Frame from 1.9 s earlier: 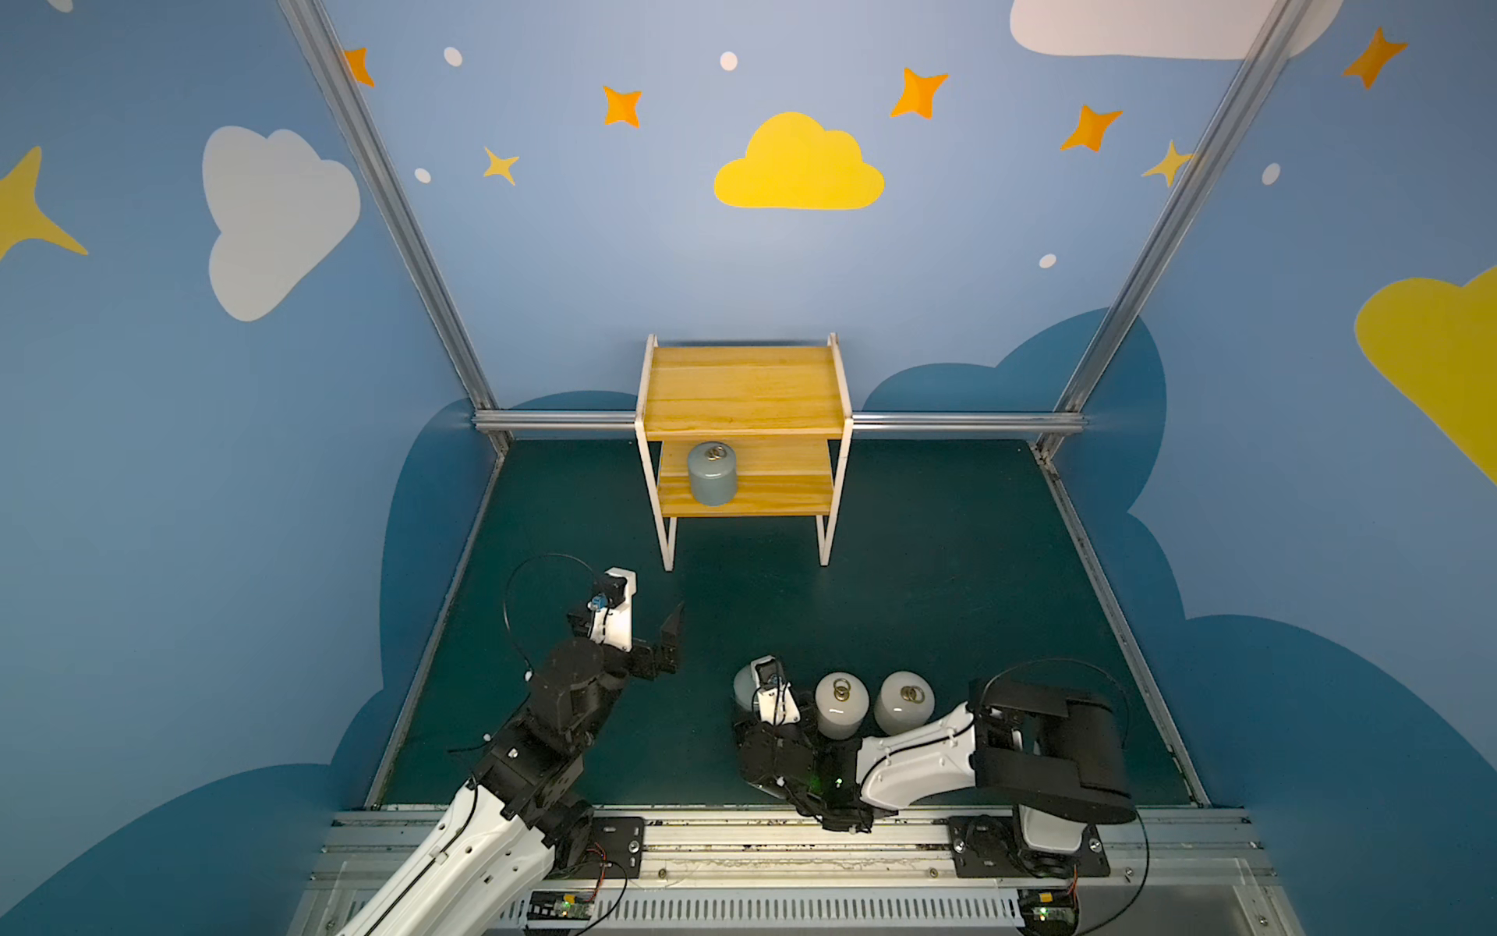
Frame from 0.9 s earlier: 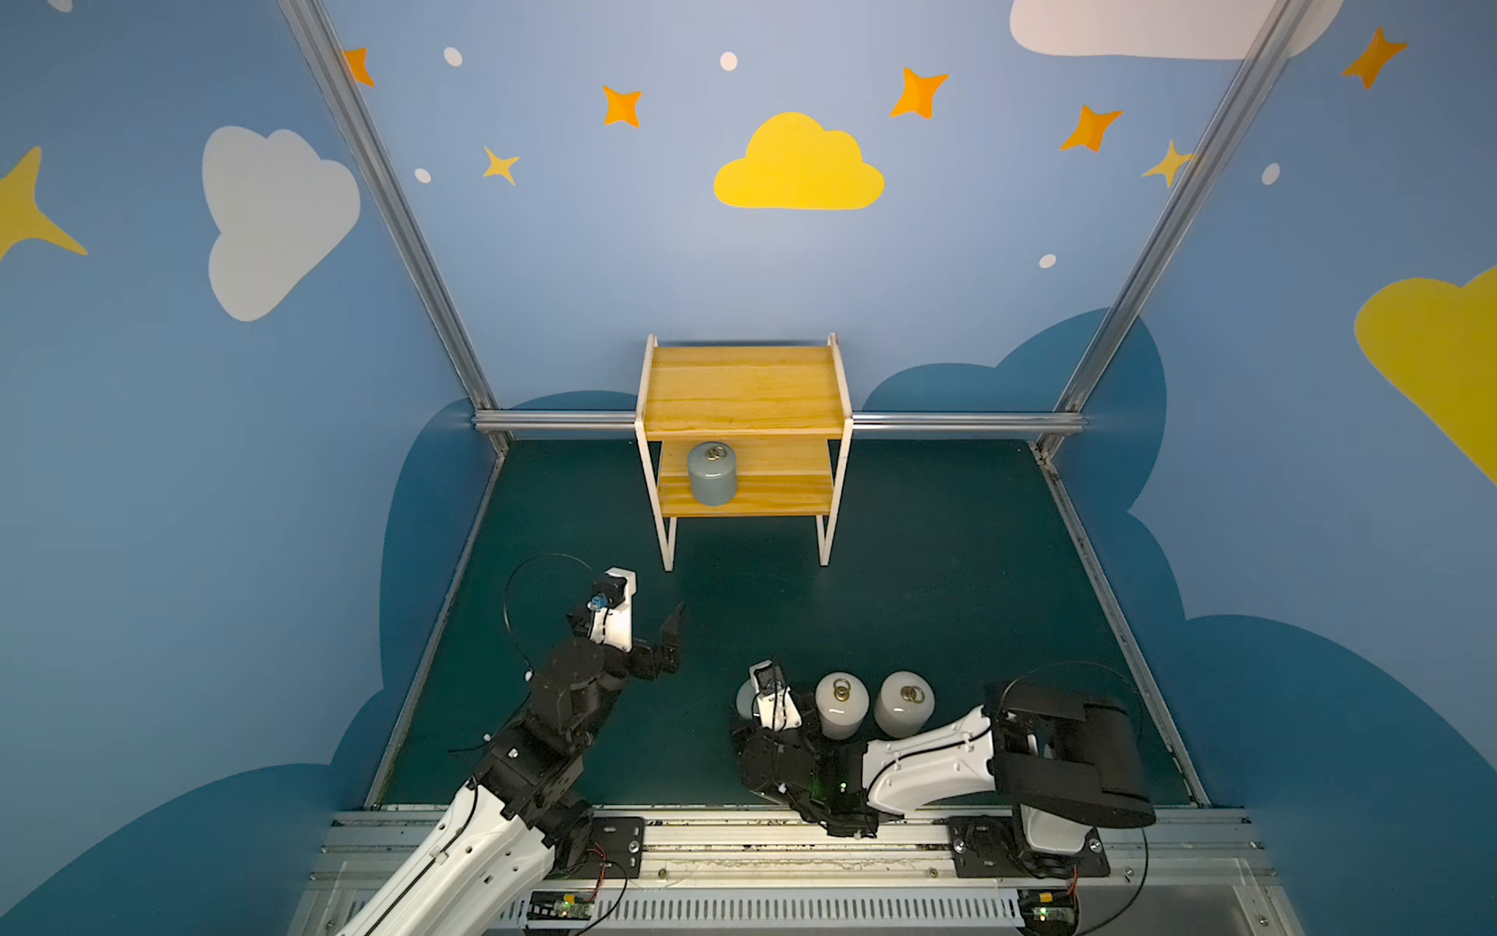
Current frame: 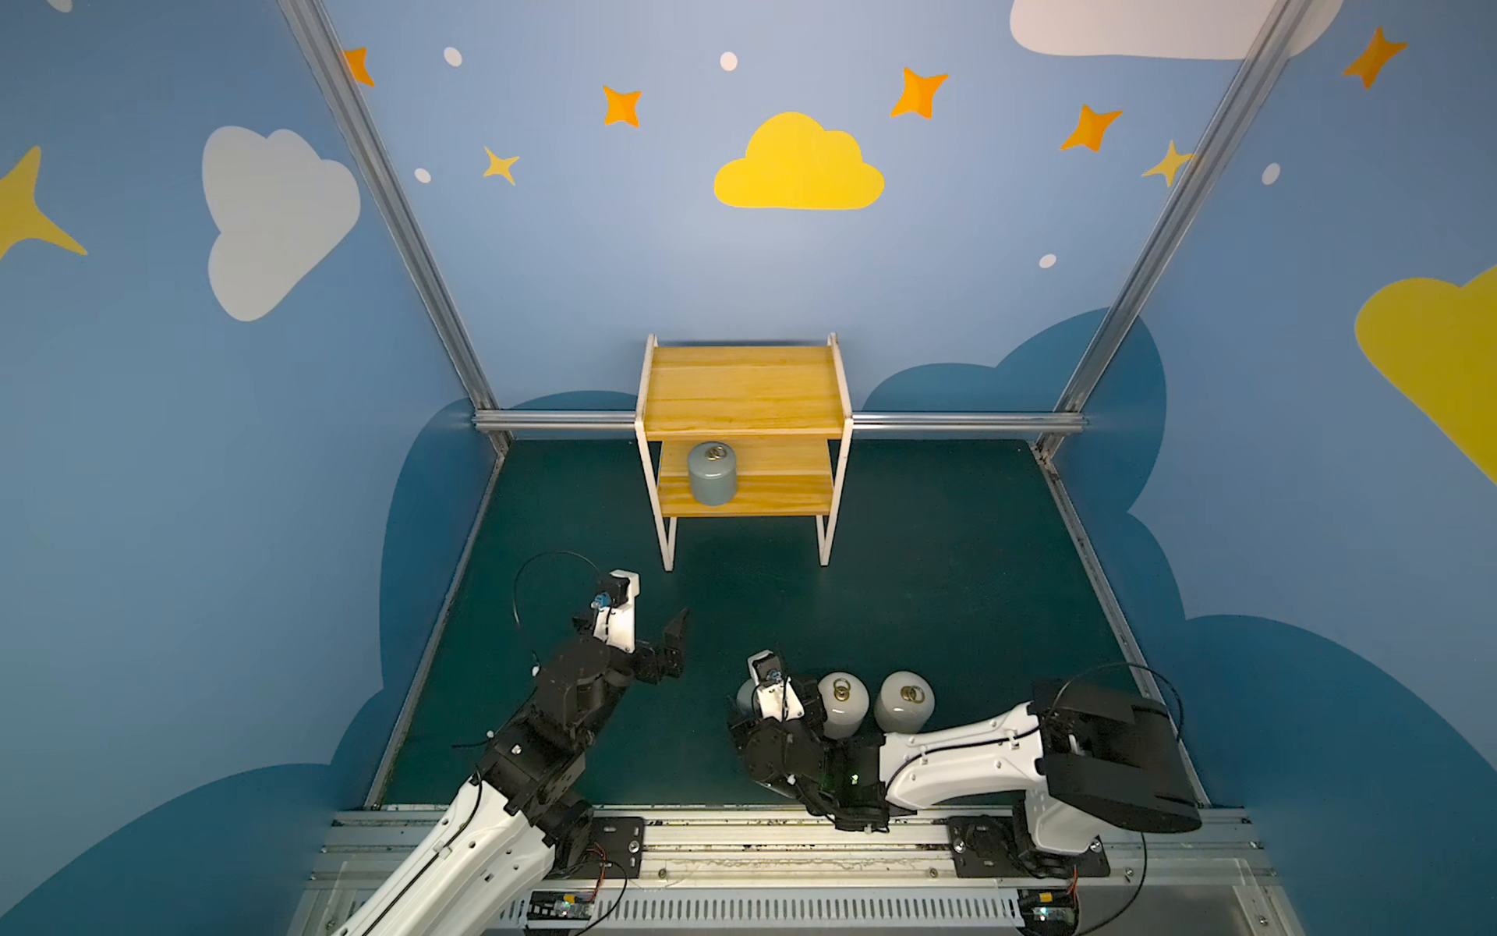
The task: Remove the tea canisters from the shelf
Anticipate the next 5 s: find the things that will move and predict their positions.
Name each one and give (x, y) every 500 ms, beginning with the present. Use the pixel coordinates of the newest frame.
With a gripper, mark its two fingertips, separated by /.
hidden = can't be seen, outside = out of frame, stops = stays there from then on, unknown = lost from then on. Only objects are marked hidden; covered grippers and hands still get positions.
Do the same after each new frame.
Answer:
left gripper: (601, 599)/(685, 608) (612, 616)/(697, 625) (630, 630)/(713, 638) (649, 641)/(730, 647) (658, 684)/(735, 689) (663, 685)/(738, 692) (667, 672)/(745, 677) (663, 604)/(744, 609) (690, 548)/(768, 553) (691, 517)/(769, 520) (690, 496)/(767, 498)
right gripper: (727, 716)/(809, 693) (745, 659)/(827, 644) (790, 609)/(871, 599) (832, 588)/(911, 581) (840, 581)/(919, 574) (840, 583)/(920, 576) (843, 585)/(923, 578) (852, 584)/(932, 577) stops

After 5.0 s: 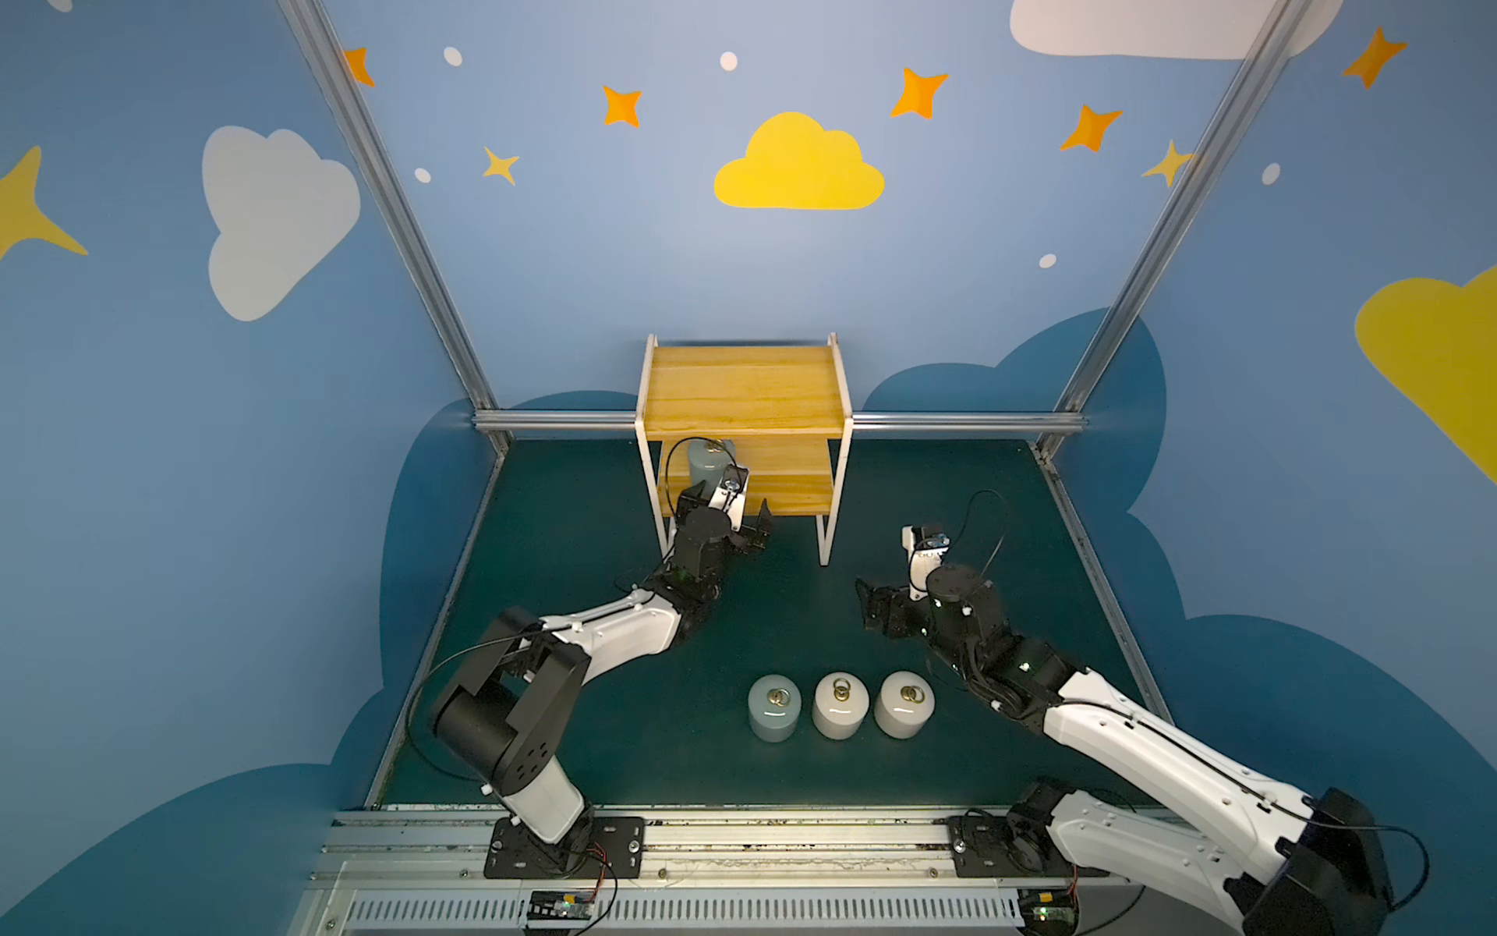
blue-grey tea canister: (713, 473) (713, 473) (713, 473) (714, 472) (715, 471) (716, 476) (717, 518) (718, 561) (710, 602) (699, 637) (699, 666)
left gripper: (690, 496)/(767, 498) (678, 477)/(756, 480) (674, 470)/(751, 473) (675, 466)/(747, 469) (682, 466)/(745, 470) (688, 472)/(744, 477) (688, 517)/(744, 524) (688, 562)/(744, 572) (679, 607)/(735, 620) (668, 646)/(725, 660) (667, 673)/(723, 687)

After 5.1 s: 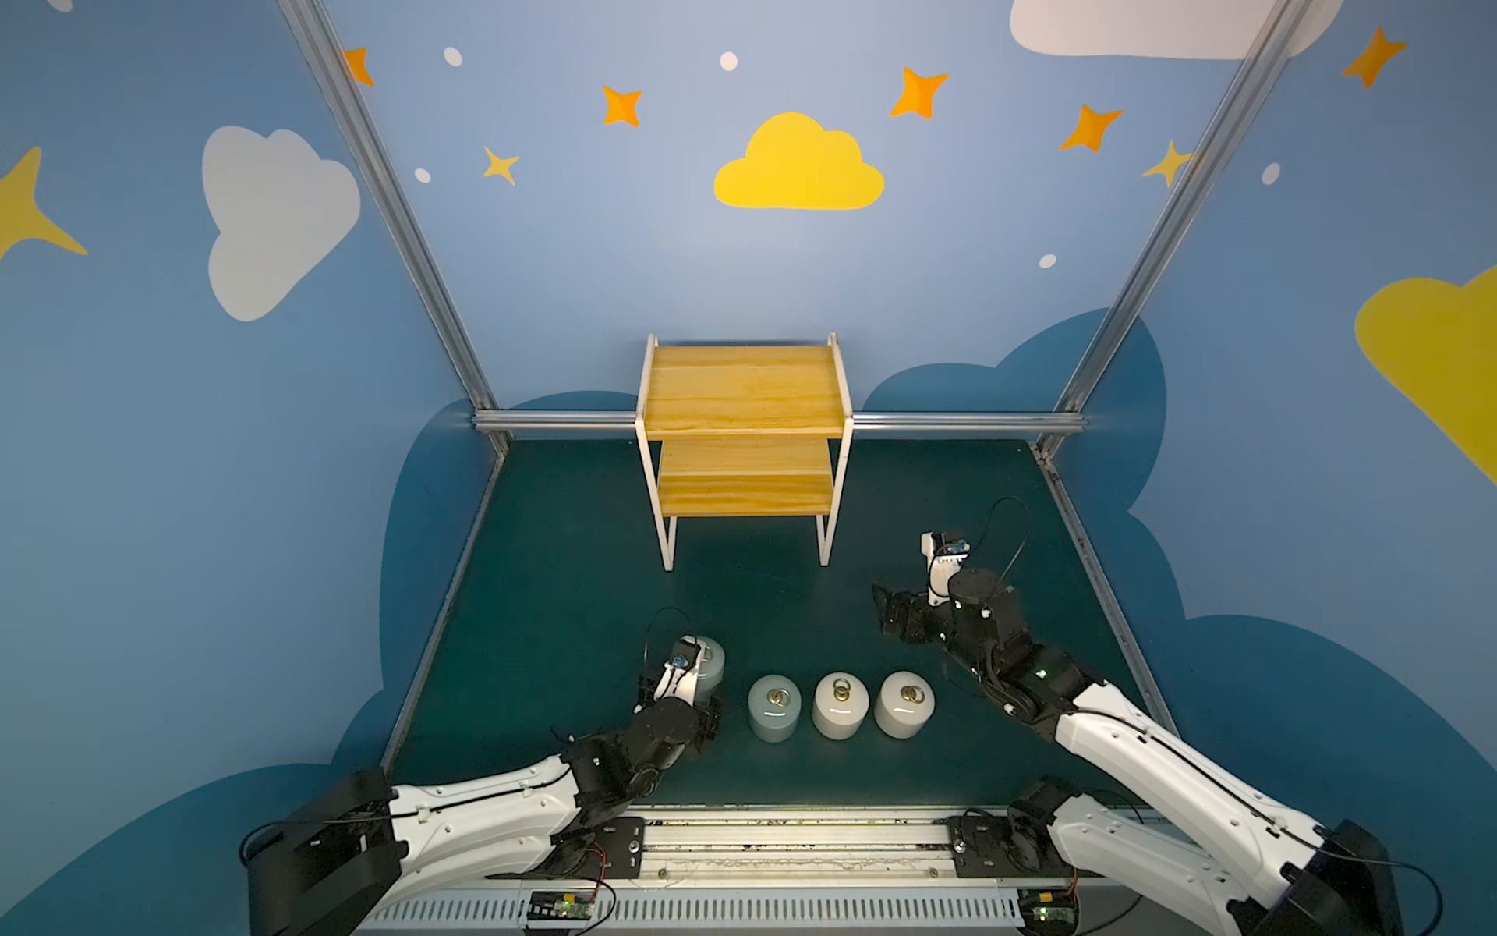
blue-grey tea canister: (699, 672) (700, 677) (706, 679) (706, 683) (704, 693) (702, 702) stops
left gripper: (667, 679)/(723, 693) (670, 684)/(724, 697) (676, 688)/(732, 698) (676, 690)/(732, 702) (674, 695)/(730, 707) (672, 701)/(728, 712) (674, 704)/(732, 716) (661, 701)/(743, 718) (657, 696)/(738, 712) (632, 668)/(711, 681) (590, 622)/(666, 627)
right gripper: (872, 585)/(952, 580) (875, 583)/(954, 578) (875, 583)/(954, 578) (875, 583)/(954, 578) (876, 583)/(955, 578) (877, 583)/(956, 578) (877, 583)/(957, 578) (877, 585)/(957, 580) (877, 585)/(957, 580) (892, 578)/(970, 574) (920, 565)/(996, 562)

